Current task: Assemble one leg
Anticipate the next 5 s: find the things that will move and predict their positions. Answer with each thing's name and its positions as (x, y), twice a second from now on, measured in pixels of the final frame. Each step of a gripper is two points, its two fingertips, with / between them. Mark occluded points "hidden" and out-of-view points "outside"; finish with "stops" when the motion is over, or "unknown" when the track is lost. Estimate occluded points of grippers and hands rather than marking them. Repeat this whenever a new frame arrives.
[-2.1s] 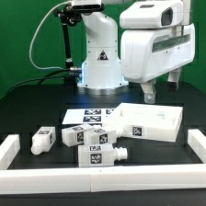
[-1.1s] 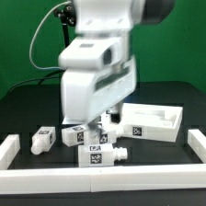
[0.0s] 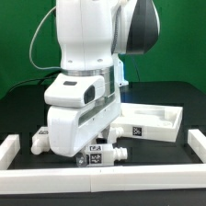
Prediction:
white threaded table leg: (101, 155) (98, 154) (71, 114) (58, 98) (51, 104) (49, 118) (50, 120) stops
gripper: (84, 164)/(100, 149) (87, 158)/(94, 151) (53, 104)/(61, 100) (51, 102)/(59, 98) (42, 107)/(50, 104) (41, 121)/(49, 117) (39, 117)/(56, 109) (60, 111)/(74, 103) (71, 110)/(81, 103) (89, 111)/(97, 104) (98, 122)/(102, 115)

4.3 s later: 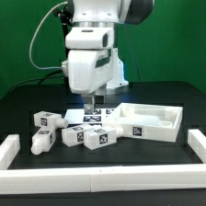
white threaded table leg: (102, 137) (102, 137) (102, 137) (102, 137) (102, 137) (101, 137) (100, 137) (92, 116) (85, 107) (79, 108) (79, 113)
white threaded table leg: (80, 135) (80, 135) (80, 135) (80, 135) (80, 135) (76, 131) (72, 127) stops
gripper: (91, 111)/(99, 104) (90, 113)/(96, 106) (100, 131)/(102, 122) (105, 135)/(107, 125) (100, 138)/(103, 128) (108, 142)/(110, 132) (108, 139)/(109, 135) (104, 122)/(104, 118) (90, 108)/(94, 105) (85, 100)/(88, 97) (85, 118)/(89, 115)

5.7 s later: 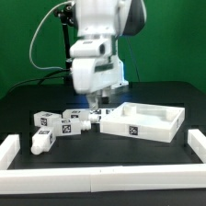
gripper: (93, 111)/(102, 106) (117, 106)/(128, 102) (113, 102)/(129, 99) (120, 100)/(140, 98) (106, 100)/(133, 98) (105, 101)/(131, 101) (99, 107)/(121, 109) (105, 111)/(127, 114) (113, 112)/(119, 113) (114, 110)/(116, 110) (107, 104)/(109, 104)

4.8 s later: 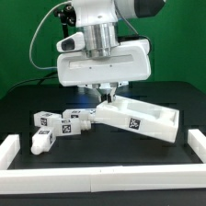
white square tabletop: (139, 118) (142, 126) (146, 133) (150, 142) (158, 150) (159, 152) stops
gripper: (106, 102)/(109, 102) (106, 106)/(108, 105) (106, 126)/(108, 126) (105, 128)/(108, 127) (112, 142)/(114, 142) (110, 146)/(113, 146) (105, 146)/(116, 145) (80, 127)/(115, 124) (73, 128)/(107, 125) (52, 109)/(85, 104) (48, 109)/(75, 103)

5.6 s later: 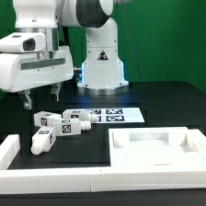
white threaded table leg: (50, 120) (50, 120) (50, 119) (59, 108) (84, 98) (115, 105) (135, 104) (142, 108) (142, 112) (135, 116) (132, 119)
gripper: (31, 108)/(50, 102) (35, 119)/(54, 113) (33, 122)/(48, 116) (34, 110)/(42, 107) (77, 97)/(89, 96) (92, 105)/(103, 103) (124, 106)/(128, 104) (127, 108)/(126, 106) (136, 114)/(129, 112) (136, 117)/(125, 115) (139, 124)/(127, 123)

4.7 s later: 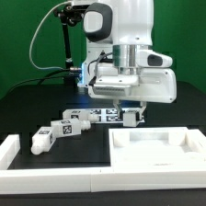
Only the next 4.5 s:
gripper: (137, 120)/(125, 120) (138, 124)/(125, 123) (144, 119)/(119, 116) (148, 105)/(125, 102) (142, 106)/(134, 103) (136, 106)/(143, 104) (118, 108)/(143, 106) (115, 109)/(145, 108) (118, 110)/(148, 111) (111, 108)/(140, 108)

